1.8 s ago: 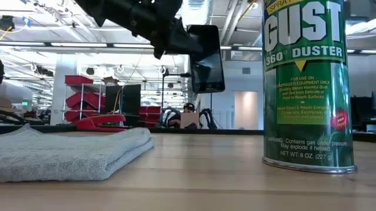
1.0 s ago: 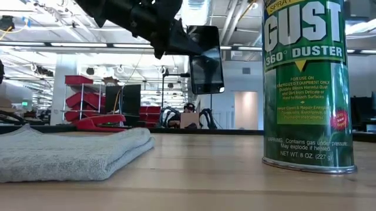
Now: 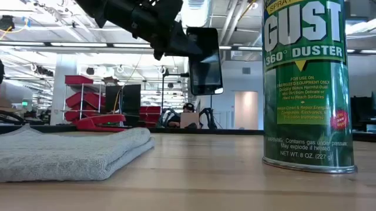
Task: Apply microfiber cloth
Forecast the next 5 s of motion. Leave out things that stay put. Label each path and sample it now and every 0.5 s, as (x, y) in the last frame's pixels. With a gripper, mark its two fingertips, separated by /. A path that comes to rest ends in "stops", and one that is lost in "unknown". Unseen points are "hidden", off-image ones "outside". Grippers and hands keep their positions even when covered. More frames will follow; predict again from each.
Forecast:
black smartphone: (204, 61) (204, 63) (203, 63) (203, 63) (203, 59) (203, 55) (201, 54) (198, 53) (196, 51) (196, 51) (183, 40)
left gripper: (202, 53)/(199, 55) (201, 55)/(198, 56) (201, 56)/(198, 57) (201, 55)/(198, 56) (202, 50)/(198, 52) (202, 46)/(198, 48) (199, 45)/(196, 47) (197, 44)/(194, 46) (195, 43)/(192, 45) (194, 42)/(191, 44) (182, 34)/(180, 35)

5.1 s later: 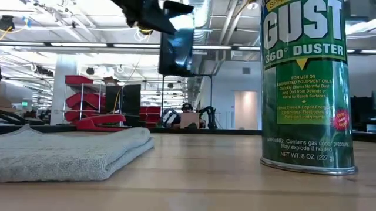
black smartphone: (177, 39) (147, 28) (141, 31) (135, 35) (133, 38) (134, 40) (136, 40) (137, 37) (138, 34) (139, 32) (150, 30)
gray microfiber cloth: (68, 154) (68, 154) (68, 154) (68, 154) (68, 154) (68, 154) (77, 142) (101, 111) (125, 81) (135, 55) (133, 58)
left gripper: (176, 32)/(175, 34) (150, 19)/(149, 22) (142, 24)/(141, 26) (134, 28)/(134, 30) (130, 32)/(131, 33) (130, 35)/(132, 35) (131, 35)/(133, 35) (132, 31)/(134, 31) (133, 27)/(135, 28) (139, 18)/(140, 19) (147, 8)/(147, 10)
right gripper: outside outside outside (113, 98)/(119, 76) (114, 110)/(122, 92) (115, 128)/(126, 118) (121, 124)/(131, 118) (131, 85)/(134, 78) (142, 46)/(138, 39) (147, 18)/(141, 11) (149, 23)/(145, 15)

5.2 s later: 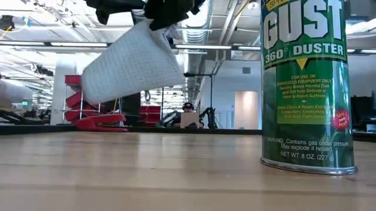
black smartphone: (150, 30) hidden hidden (136, 25) hidden hidden hidden (150, 15) (150, 24) hidden (147, 23)
gray microfiber cloth: (135, 65) (141, 30) (156, 28) (172, 25) (162, 29) (145, 34) (131, 33) (130, 12) (140, 39) (143, 28) (177, 24)
left gripper: (149, 6)/(148, 9) (147, 7)/(147, 9) (140, 12)/(140, 14) (134, 17)/(134, 18) (138, 13)/(138, 15) (144, 7)/(144, 9) (148, 2)/(148, 4) outside (148, 4)/(148, 6) (146, 3)/(146, 5) (140, 12)/(139, 14)
right gripper: (150, 29)/(146, 20) (162, 5)/(156, 0) outside outside outside (154, 5)/(150, 0) (153, 4)/(150, 0) outside (157, 16)/(150, 8) (153, 4)/(150, 0) outside

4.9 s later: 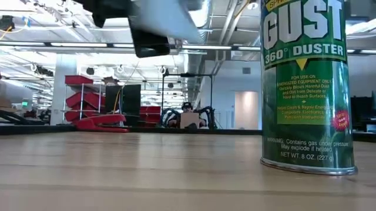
black smartphone: (147, 23) (147, 21) (147, 21) (147, 21) (147, 21) (146, 22) (147, 24) (150, 24) (157, 24) (161, 24) (161, 24)
gray microfiber cloth: (164, 13) (229, 70) (258, 85) (266, 105) (242, 119) (235, 128) stops
green Gust duster can: (305, 77) (305, 77) (305, 77) (305, 77) (305, 77) (305, 77) (305, 77) (299, 77) (282, 77) (261, 77) (217, 75)
left gripper: (140, 12)/(139, 14) (141, 11)/(140, 13) (142, 11)/(140, 13) (142, 11)/(141, 12) (142, 11)/(141, 12) (141, 12)/(140, 14) (142, 14)/(140, 15) (145, 14)/(143, 16) (151, 12)/(150, 14) stops
right gripper: outside (239, 39)/(241, 35) (273, 44)/(275, 40) (268, 68)/(264, 64) (239, 61)/(252, 56) outside outside (319, 19)/(293, 22) (301, 16)/(277, 19) (281, 22)/(257, 24) (236, 20)/(208, 24)

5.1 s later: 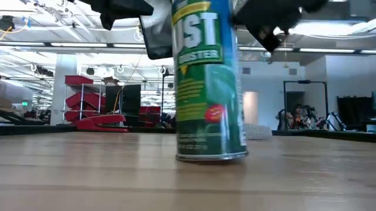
black smartphone: (160, 25) (164, 5) (163, 1) (166, 3) (167, 12) (169, 12) (169, 13) (170, 14) (169, 13) (168, 12) (167, 11)
green Gust duster can: (207, 74) (200, 77) stops
left gripper: (153, 12)/(152, 13) outside outside outside (166, 25)/(160, 9) (164, 16)/(162, 7) (165, 15)/(163, 8) (168, 15)/(165, 8) (169, 16)/(166, 9) stops
right gripper: (226, 19)/(197, 23) outside outside (203, 9)/(194, 12) (195, 20)/(187, 21) (190, 26)/(182, 25) (183, 30)/(179, 26) (163, 29)/(179, 24) (163, 28)/(178, 22) (163, 27)/(177, 20) (162, 25)/(175, 17)

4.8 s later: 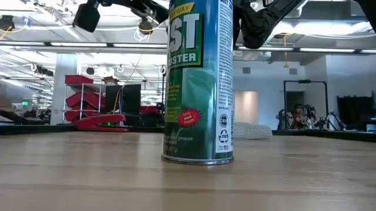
black smartphone: (167, 12) (166, 9) (164, 6) (164, 4) (168, 3) (168, 5) (170, 6) (182, 9) (198, 9) (217, 8) (224, 3)
left gripper: (172, 18)/(167, 9) outside outside outside outside outside outside (160, 5)/(158, 1) (152, 4)/(152, 0) (154, 8)/(152, 0) outside
right gripper: (163, 26)/(176, 19) (160, 24)/(173, 15) (156, 22)/(170, 12) (153, 13)/(167, 6) (151, 8)/(166, 2) (159, 11)/(171, 4) (168, 14)/(177, 6) (182, 16)/(188, 8) (197, 12)/(202, 4) (214, 9)/(218, 2) (226, 4)/(229, 0)

